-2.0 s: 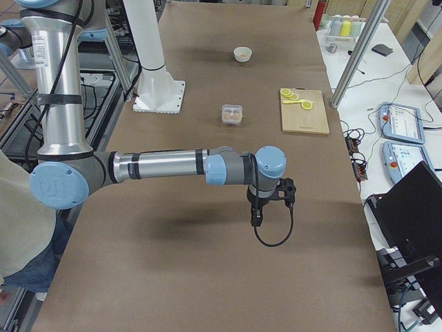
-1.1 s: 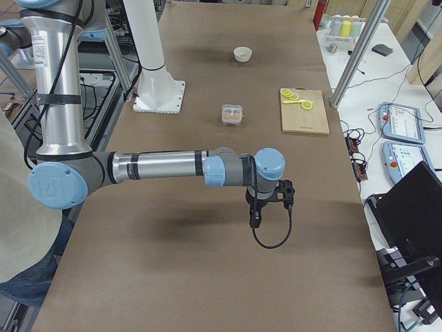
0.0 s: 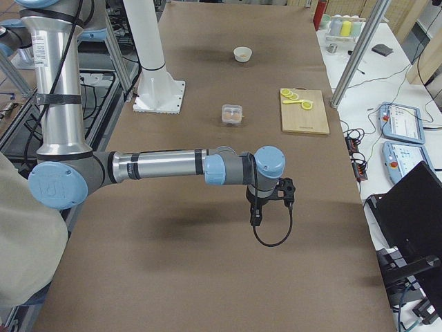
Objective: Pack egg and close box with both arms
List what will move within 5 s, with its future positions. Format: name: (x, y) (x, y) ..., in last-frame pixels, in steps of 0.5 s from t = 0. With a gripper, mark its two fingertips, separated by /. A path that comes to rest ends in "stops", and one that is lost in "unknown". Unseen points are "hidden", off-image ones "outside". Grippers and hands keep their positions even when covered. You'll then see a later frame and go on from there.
robot's left gripper: outside/(238, 2) outside/(240, 1) outside outside/(251, 4) (248, 17)/(249, 22) (243, 36)/(244, 42) (243, 45)/(243, 51) (243, 47)/(244, 53) (244, 51)/(244, 56) stops

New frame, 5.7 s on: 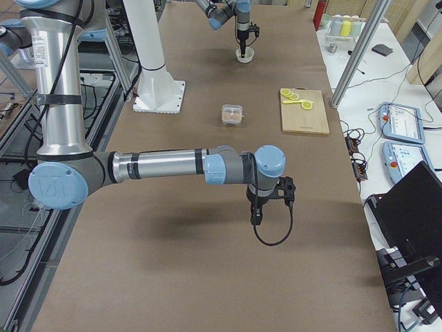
brown egg: (243, 56) (243, 56) (243, 56) (243, 56) (243, 56) (243, 56) (245, 54) (248, 51) (248, 56) (244, 75) (240, 94)
robot's left gripper: (240, 55)/(241, 60) (240, 55)/(240, 60) (239, 55)/(240, 60) (240, 56)/(240, 61) (240, 56)/(240, 61) (241, 56)/(241, 60) (240, 54)/(240, 57) (243, 48)/(244, 51) (252, 54)/(253, 55) (244, 77)/(245, 79) (242, 92)/(243, 94)

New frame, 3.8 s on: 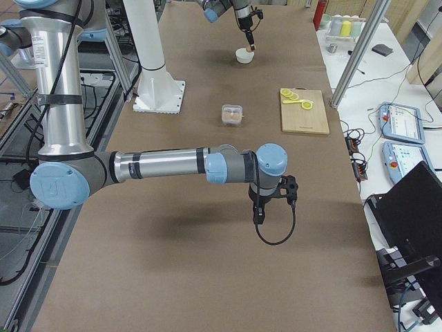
brown egg: (249, 49) (245, 69) (241, 88) (238, 100) (236, 105) (236, 105) (235, 107) stops
robot's left gripper: (251, 50)/(252, 52) (246, 70)/(247, 71) (242, 88)/(243, 90) (241, 102)/(241, 103) (238, 106)/(238, 108) (237, 106)/(237, 107) (237, 106)/(237, 107) (235, 106)/(235, 108) (232, 107)/(232, 109) (231, 101)/(231, 102) (243, 89)/(243, 91)
robot's right gripper: (255, 196)/(256, 220) (256, 194)/(257, 217) (256, 193)/(257, 216) (256, 192)/(257, 215) (256, 191)/(257, 214) (256, 190)/(257, 213) (256, 190)/(257, 214) (257, 190)/(258, 214) (257, 191)/(258, 214) (258, 190)/(259, 214) (262, 181)/(263, 205)

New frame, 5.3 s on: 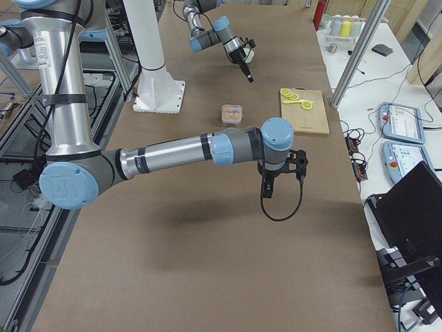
robot's left gripper: (250, 80)/(252, 82) (256, 66)/(259, 68) (256, 55)/(260, 57) (257, 49)/(262, 51) (257, 46)/(262, 48) (257, 45)/(263, 47) (258, 44)/(263, 47) (257, 44)/(263, 47) (257, 45)/(262, 48) (259, 44)/(264, 46) (256, 31)/(256, 36)
robot's right gripper: (268, 168)/(266, 191) (271, 144)/(269, 164) (259, 132)/(259, 151) (242, 137)/(242, 141) (228, 130)/(228, 130) (225, 125)/(225, 125) (226, 120)/(226, 120) (226, 108)/(226, 108) (236, 103)/(236, 103) (255, 99)/(253, 114) (268, 120)/(268, 138)

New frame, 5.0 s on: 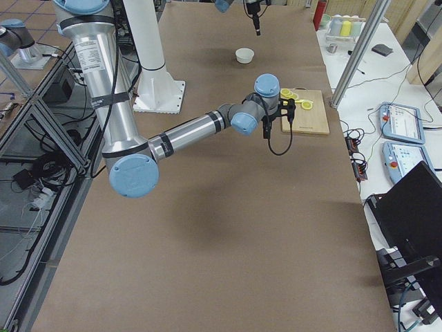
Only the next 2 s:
robot's left gripper: (256, 33)/(257, 37) (250, 11)/(249, 18) (248, 3)/(246, 10) outside/(246, 2) outside
robot's right gripper: (268, 118)/(267, 136) (275, 155)/(280, 172) (257, 184)/(260, 206) (244, 200)/(243, 224) (242, 207)/(240, 231)

